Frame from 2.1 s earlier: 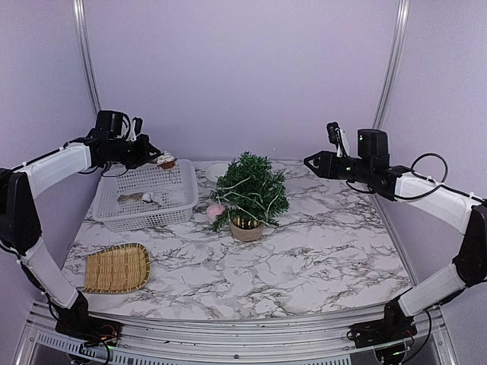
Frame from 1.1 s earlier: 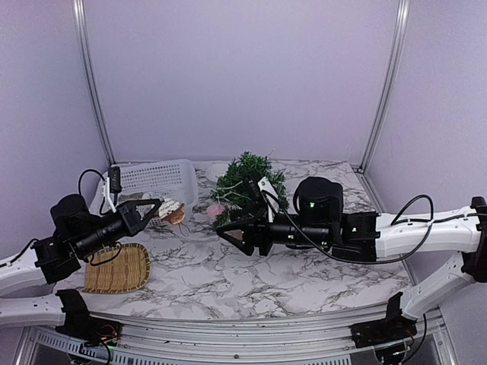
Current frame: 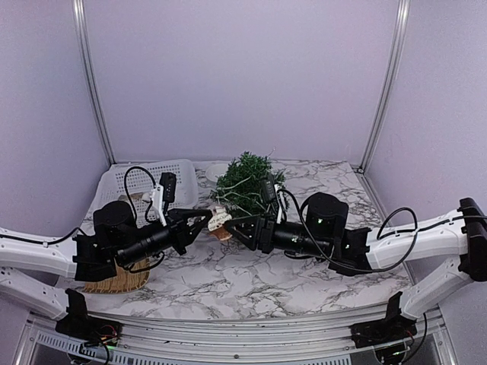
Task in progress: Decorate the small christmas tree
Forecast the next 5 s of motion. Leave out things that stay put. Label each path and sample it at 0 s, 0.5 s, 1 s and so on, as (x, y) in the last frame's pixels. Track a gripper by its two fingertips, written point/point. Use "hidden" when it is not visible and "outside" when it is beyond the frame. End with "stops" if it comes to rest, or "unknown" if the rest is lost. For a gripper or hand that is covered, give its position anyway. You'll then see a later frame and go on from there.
wooden snowman ornament: (220, 224) (235, 219) (241, 262) (245, 281) (245, 288) (248, 271) (252, 234) (258, 235) (262, 241) (269, 253) (271, 264)
robot's left gripper: (211, 214)/(211, 214) (204, 213)/(215, 222) (214, 239)/(219, 263) (236, 264)/(233, 287) (246, 276)/(243, 292) (245, 273)/(245, 273) (245, 232)/(245, 232) (252, 235)/(252, 235) (253, 233)/(259, 239) (250, 234)/(260, 254) (270, 261)/(271, 262)
robot's right gripper: (226, 224)/(233, 222) (246, 224)/(246, 224) (257, 262)/(257, 262) (255, 281)/(255, 281) (254, 284)/(254, 284) (255, 274)/(257, 261) (291, 237)/(302, 223) (268, 241)/(276, 232) (275, 232)/(275, 232) (278, 250)/(278, 250) (280, 257)/(285, 247)

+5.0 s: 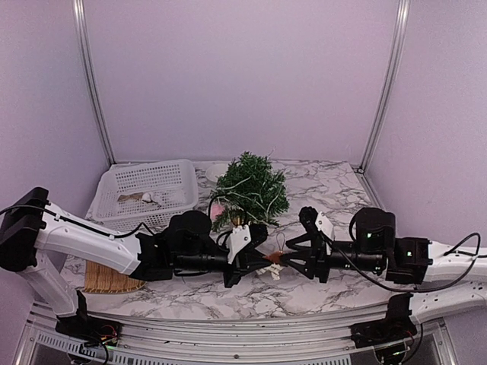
wooden snowman ornament: (271, 264) (265, 267) (264, 272) (263, 271) (262, 270) (265, 267) (264, 259) (263, 246) (264, 240) (265, 239) (260, 236)
robot's left gripper: (270, 261)/(270, 262) (265, 264)/(265, 264) (263, 269)/(263, 270) (262, 269)/(262, 269) (261, 266)/(261, 267) (264, 264)/(264, 264) (260, 257)/(260, 257) (265, 242)/(265, 242) (261, 239)/(261, 240) (263, 237)/(263, 237) (258, 234)/(258, 235)
robot's right gripper: (281, 257)/(287, 243) (291, 236)/(301, 227) (278, 246)/(282, 241) (275, 250)/(278, 245) (275, 248)/(275, 248) (272, 243)/(273, 242) (274, 236)/(274, 236) (278, 226)/(278, 226) (277, 218)/(277, 218) stops

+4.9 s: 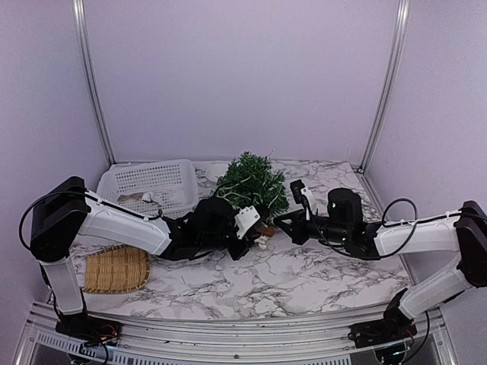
wooden snowman ornament: (261, 236) (257, 236) (254, 237) (252, 239) (256, 242) (261, 248) (263, 250) (263, 249) (263, 249) (263, 249) (252, 251)
robot's left gripper: (259, 235)/(259, 235) (254, 234)/(254, 234) (251, 235)/(251, 236) (248, 236)/(250, 239) (242, 237)/(251, 249) (234, 235)/(244, 249) (211, 224)/(220, 229) (213, 231)/(221, 233) (214, 229)/(222, 230) (206, 236)/(214, 237) (204, 234)/(211, 234)
robot's right gripper: (275, 220)/(276, 220) (273, 220)/(275, 219) (273, 221)/(275, 219) (272, 222)/(275, 220) (275, 214)/(279, 211) (299, 200)/(303, 198) (300, 211)/(304, 211) (284, 213)/(287, 214) (270, 208)/(272, 210) (262, 213)/(264, 214) (263, 221)/(264, 222)

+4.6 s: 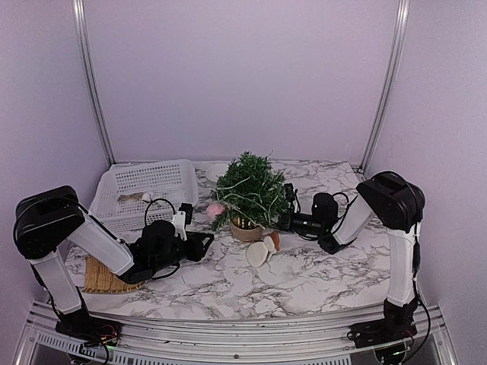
wooden snowman ornament: (263, 249) (248, 252) (233, 253) (219, 249) (216, 244) (212, 241) stops
small potted christmas tree: (250, 195) (247, 197) (245, 199) (241, 200) (237, 201) stops
shiny red bauble: hidden hidden hidden hidden hidden hidden hidden hidden hidden (160, 180) (180, 200)
robot's left gripper: (205, 236)/(213, 237) (204, 233)/(211, 234) (202, 232)/(210, 232) (190, 224)/(198, 223) (163, 203)/(174, 200) (139, 194)/(153, 188) (142, 198)/(158, 194) (148, 219)/(163, 216) (150, 219)/(162, 218) (147, 183)/(159, 180) (180, 191)/(189, 194)
robot's right gripper: (262, 216)/(263, 217) (262, 223)/(264, 223) (258, 231)/(259, 231) (251, 235)/(252, 236) (242, 236)/(243, 237) (240, 238)/(242, 238) (261, 243)/(263, 242) (272, 231)/(276, 229) (275, 233)/(279, 231) (273, 225)/(280, 220) (267, 225)/(272, 215)

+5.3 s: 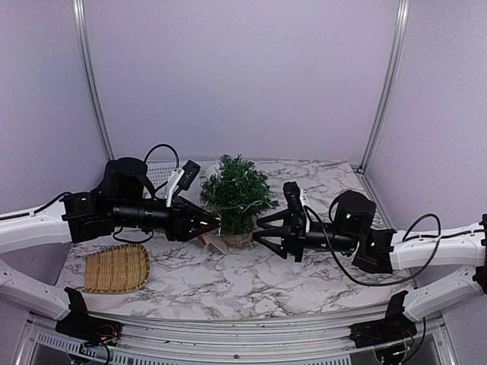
shiny red bauble: (203, 223) (229, 234) (235, 237) (234, 239) (232, 234) (230, 238) (231, 240) (232, 236) (231, 235) (227, 239) (227, 238)
robot's left gripper: (210, 217)/(218, 224) (238, 230)/(245, 240) (244, 230)/(249, 242) (242, 231)/(247, 244) (238, 226)/(245, 238) (233, 229)/(242, 240) (231, 232)/(241, 242) (232, 225)/(243, 235) (229, 225)/(241, 235) (223, 230)/(237, 239) (223, 229)/(237, 236)
robot's right gripper: (253, 235)/(257, 223) (247, 240)/(249, 230) (251, 241)/(251, 239) (257, 237)/(257, 237) (255, 237)/(255, 237) (254, 238)/(254, 238) (256, 237)/(256, 237) (253, 233)/(253, 233) (250, 230)/(250, 230) (250, 232)/(250, 232) (248, 227)/(248, 227)

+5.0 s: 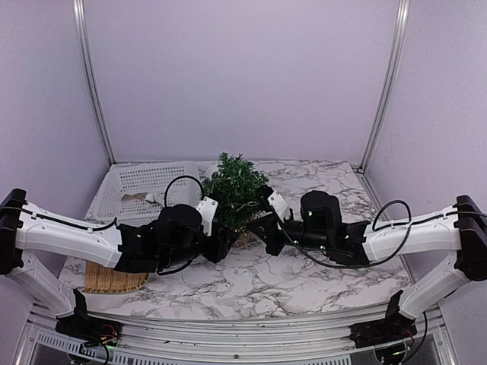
shiny red bauble: (228, 238) (229, 239) (228, 240) (227, 240) (227, 241) (228, 242) (231, 245) stops
robot's left gripper: (224, 229)/(238, 236) (225, 230)/(239, 237) (222, 232)/(236, 239) (220, 231)/(234, 238) (219, 233)/(233, 239) (216, 233)/(234, 240) (210, 231)/(231, 239) (191, 217)/(215, 224) (143, 192)/(169, 188) (125, 188)/(150, 179) (136, 186)/(159, 180)
robot's right gripper: (247, 226)/(247, 226) (246, 229)/(246, 229) (244, 231)/(244, 231) (243, 226)/(243, 226) (243, 231)/(243, 231) (242, 229)/(242, 229) (239, 231)/(241, 229) (242, 229)/(248, 223) (262, 230)/(271, 220) (289, 205)/(312, 191) (303, 186)/(329, 183)

